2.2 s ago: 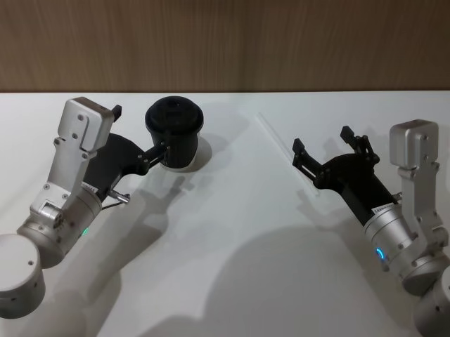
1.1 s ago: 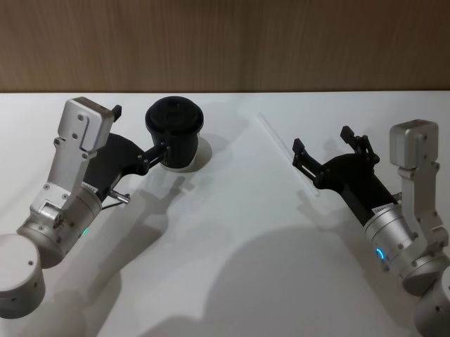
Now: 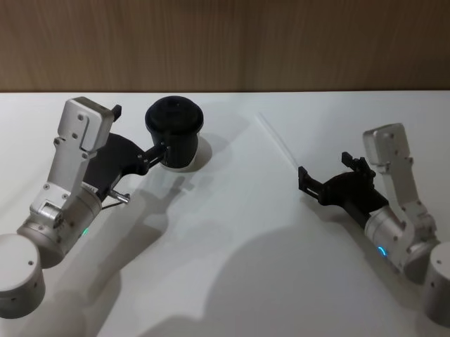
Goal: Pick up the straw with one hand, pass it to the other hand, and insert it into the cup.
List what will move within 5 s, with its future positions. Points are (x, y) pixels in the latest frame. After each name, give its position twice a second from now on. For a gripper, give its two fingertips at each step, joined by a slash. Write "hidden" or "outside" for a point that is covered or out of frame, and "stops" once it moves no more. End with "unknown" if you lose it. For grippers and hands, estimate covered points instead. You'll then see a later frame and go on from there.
white plastic straw: (288, 154) (288, 154) (288, 154) (288, 154) (288, 154) (288, 154) (287, 153) (286, 152) (285, 151) (284, 141) (283, 125)
robot's right gripper: (302, 170)/(344, 156) (300, 175)/(339, 157) (301, 175)/(339, 156) (299, 167)/(337, 148) (295, 165)/(334, 147) (288, 173)/(325, 156) (286, 176)/(323, 159) (289, 176)/(318, 163) (297, 175)/(308, 170) (301, 177)/(303, 176) (303, 160)/(304, 160)

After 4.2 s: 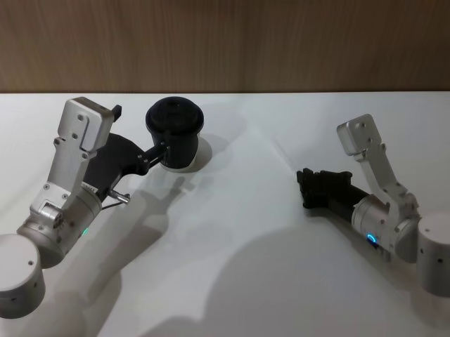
white plastic straw: (284, 150) (284, 134) (283, 119) (265, 88) (247, 57) (226, 53) (216, 56) (214, 57) stops
robot's left gripper: (119, 108)/(166, 132) (119, 108)/(166, 132) (119, 108)/(166, 132) (119, 108)/(166, 132) (119, 108)/(166, 132) (119, 108)/(166, 132) (120, 102)/(167, 126) (133, 87)/(180, 110) (153, 74)/(195, 93) (167, 68)/(201, 76) (181, 62)/(206, 60)
robot's right gripper: (300, 176)/(305, 173) (301, 176)/(302, 176) (303, 145)/(304, 144) (293, 102)/(295, 101) (268, 78)/(270, 77) (245, 79)/(246, 78) (236, 84)/(237, 83) (233, 86)/(235, 85) stops

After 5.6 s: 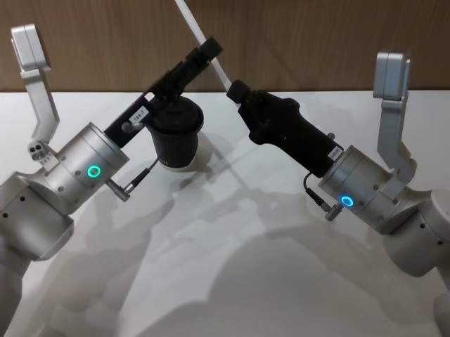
white plastic straw: (212, 58) (212, 58) (211, 57) (207, 56) (203, 53) (196, 53) (185, 52) (179, 46) (179, 41) (181, 38) (176, 35)
robot's left gripper: (201, 52)/(217, 43) (208, 43)/(221, 31) (216, 36)/(224, 29) (214, 35)/(216, 34) (210, 34)/(211, 34) (203, 33)/(204, 33) (190, 29)/(192, 29) (181, 22)/(183, 22) (188, 25)/(190, 26) (190, 27)/(192, 28) (181, 24)/(184, 25)
robot's right gripper: (233, 86)/(234, 85) (233, 86)/(234, 86) (233, 86)/(234, 86) (233, 86)/(234, 85) (229, 86)/(235, 83) (218, 88)/(240, 78) (213, 93)/(246, 76) stops

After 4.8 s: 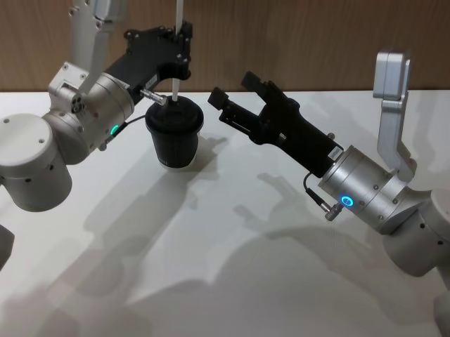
white plastic straw: (179, 36) (173, 34) (176, 35) (175, 39) (176, 40) (177, 41) (179, 42) (180, 48) (181, 57) (180, 77) (177, 88)
robot's left gripper: (185, 25)/(188, 27) (180, 24)/(182, 25) (182, 26)/(184, 27) (181, 31)/(183, 32) (180, 31)/(182, 32) (185, 30)/(187, 31) (184, 33)/(186, 34) (185, 38)/(187, 39) (184, 49)/(186, 50) (178, 52)/(196, 59) (158, 61)/(198, 76)

